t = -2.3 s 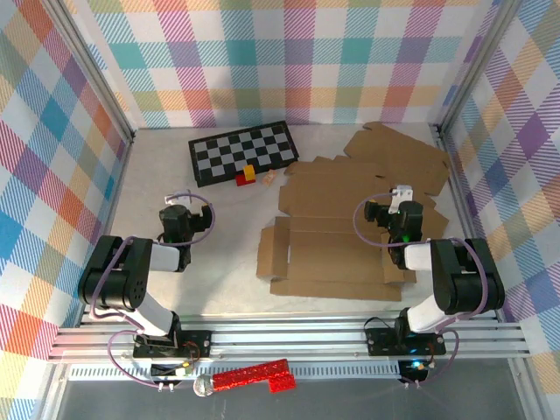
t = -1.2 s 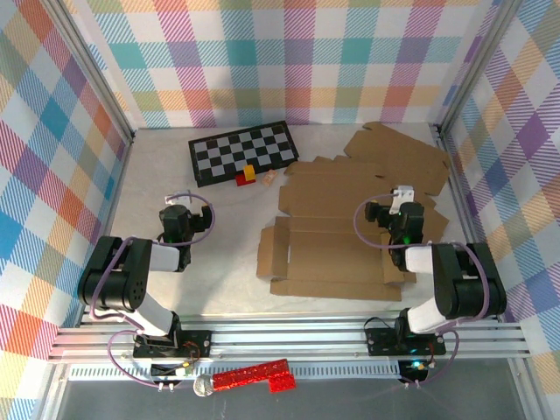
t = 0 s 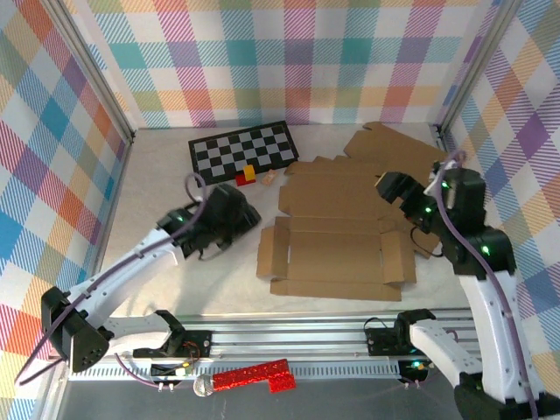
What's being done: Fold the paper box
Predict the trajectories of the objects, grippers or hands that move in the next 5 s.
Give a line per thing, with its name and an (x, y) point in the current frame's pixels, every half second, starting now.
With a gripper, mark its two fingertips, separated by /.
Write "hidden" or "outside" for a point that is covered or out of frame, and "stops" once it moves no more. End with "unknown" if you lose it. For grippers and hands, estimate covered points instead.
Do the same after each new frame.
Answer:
brown cardboard box: (335, 230) (335, 230) (335, 230) (337, 228) (339, 225) (339, 219) (339, 213) (340, 203) (338, 169) (320, 144) (285, 177)
robot's left gripper: (235, 233)/(253, 218) (263, 285)/(275, 269) (275, 278)/(280, 265) (278, 270)/(278, 270) (285, 256)/(285, 256) (291, 248)/(291, 248) (291, 248)/(291, 248) (290, 245)/(290, 245) (264, 210)/(275, 187) (181, 189)/(195, 170) (130, 206)/(143, 188)
robot's right gripper: (383, 181)/(405, 199) (358, 226)/(373, 246) (354, 226)/(367, 247) (355, 231)/(366, 253) (356, 248)/(363, 274) (347, 258)/(354, 282) (347, 250)/(349, 261) (349, 246)/(349, 246) (333, 158)/(333, 158) (327, 109)/(327, 109) (289, 119)/(289, 119)

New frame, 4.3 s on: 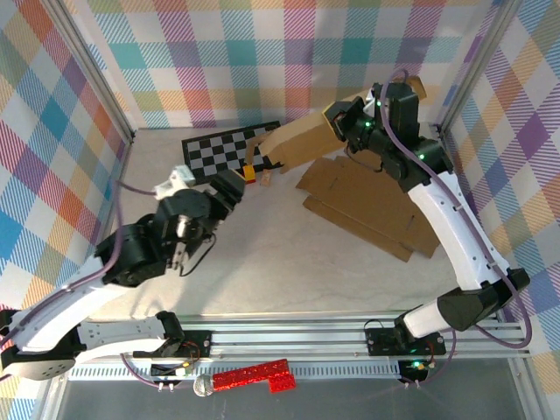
brown cardboard box: (334, 131) (299, 164) (264, 196) (256, 204) (255, 206) (255, 208) stops
robot's left gripper: (221, 197)/(237, 177) (138, 196)/(150, 177) (137, 209)/(154, 191) (152, 222)/(163, 204) (163, 243)/(168, 234) (157, 233)/(163, 227) (162, 234)/(169, 230) (175, 230)/(182, 227) (187, 230)/(194, 229) (182, 232)/(194, 230) (152, 239)/(159, 228)
robot's right gripper: (325, 112)/(325, 113) (324, 109)/(325, 109) (249, 148)/(250, 148) (243, 163)/(243, 163) (243, 165)/(243, 166) (238, 168)/(238, 168) (232, 171)/(232, 171) (231, 171)/(231, 171) (231, 171)/(231, 171) (232, 171)/(232, 171) (245, 151)/(245, 151)

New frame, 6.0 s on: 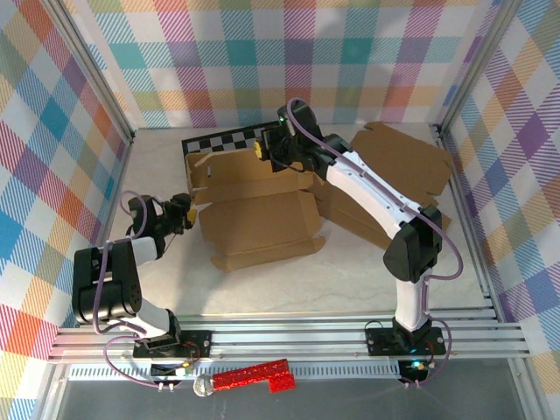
brown cardboard box: (254, 207) (251, 197) (249, 196) (249, 194) (247, 192) (247, 192) (248, 195) (252, 211) (264, 218) (269, 219) (277, 224)
robot's left gripper: (196, 210)/(196, 198) (199, 207)/(198, 197) (191, 209)/(191, 198) (183, 204)/(181, 192) (190, 198)/(188, 186) (198, 199)/(199, 188) (197, 211)/(203, 199) (177, 256)/(193, 234) (169, 242)/(174, 238) (179, 230)/(187, 226) (193, 237)/(202, 235)
robot's right gripper: (258, 147)/(258, 147) (259, 137)/(259, 137) (259, 137)/(259, 137) (260, 135)/(260, 136) (259, 133)/(259, 133) (257, 134)/(257, 134) (255, 137)/(255, 137) (244, 162)/(244, 162) (241, 175)/(241, 175) (239, 181)/(239, 181) (239, 186)/(239, 187)

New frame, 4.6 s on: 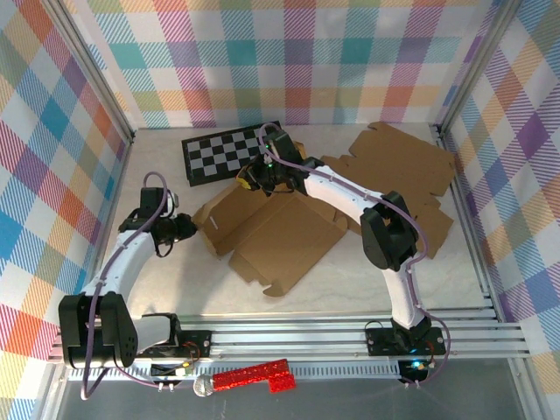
brown cardboard box: (270, 220) (276, 224) (270, 221) (266, 218) (268, 218) (262, 213) (259, 211) (256, 209) (254, 211) (254, 216) (255, 216)
robot's left gripper: (183, 230)/(191, 227) (196, 236)/(205, 234) (187, 232)/(199, 229) (182, 235)/(195, 232) (186, 237)/(201, 233) (191, 235)/(205, 232) (193, 233)/(207, 231) (197, 232)/(211, 230) (198, 231)/(212, 229) (195, 227)/(209, 224) (198, 221)/(210, 218)
robot's right gripper: (238, 180)/(239, 181) (239, 187)/(239, 187) (235, 177)/(235, 177) (236, 180)/(236, 180) (234, 177)/(234, 178) (234, 178)/(234, 178) (232, 174)/(232, 174) (231, 177)/(231, 177) (229, 182)/(229, 182) stops

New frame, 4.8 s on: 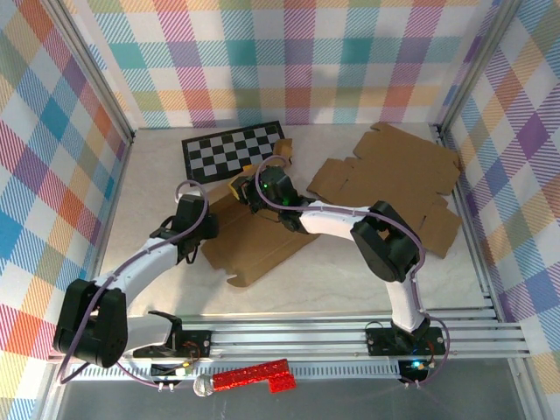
brown cardboard box: (255, 217) (256, 215) (256, 212) (256, 211) (257, 205) (259, 196) (263, 200) (272, 178) (278, 174) stops
robot's left gripper: (196, 224)/(210, 221) (200, 218)/(204, 217) (200, 212)/(209, 209) (202, 208)/(203, 207) (201, 209)/(202, 209) (193, 192)/(195, 191) (196, 197)/(197, 196) (206, 188)/(207, 188) (214, 186)/(215, 186) stops
robot's right gripper: (230, 186)/(230, 186) (231, 183)/(231, 183) (231, 179)/(231, 179) (233, 178)/(233, 178) (235, 177)/(241, 197) (277, 142)/(289, 168) (305, 119)/(312, 128) (316, 124)/(330, 137) (323, 131)/(335, 139) (308, 129)/(316, 134) (298, 128)/(306, 133)

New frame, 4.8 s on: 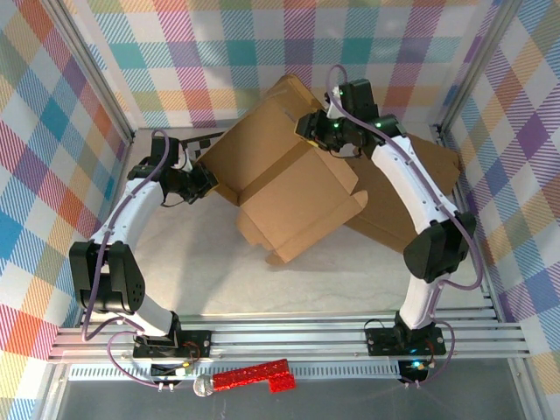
brown cardboard box: (280, 173) (282, 175) (283, 174) (283, 173) (284, 174) (288, 175) (292, 175) (294, 176) (293, 180) (291, 185) (290, 188)
robot's left gripper: (216, 186)/(216, 185) (217, 190)/(218, 189) (219, 189)/(220, 188) (220, 190)/(221, 189) (220, 190)/(221, 189) (230, 184)/(231, 184) (237, 185)/(237, 184) (237, 188)/(237, 187) (236, 189)/(237, 189) stops
robot's right gripper: (297, 131)/(305, 136) (303, 108)/(315, 118) (319, 62)/(324, 67) (281, 81)/(281, 82) (280, 97)/(281, 97) (355, 67)/(360, 75) (333, 82)/(336, 91) (313, 91)/(315, 98) (305, 102)/(309, 107) (300, 110)/(306, 112) (303, 120)/(308, 122)

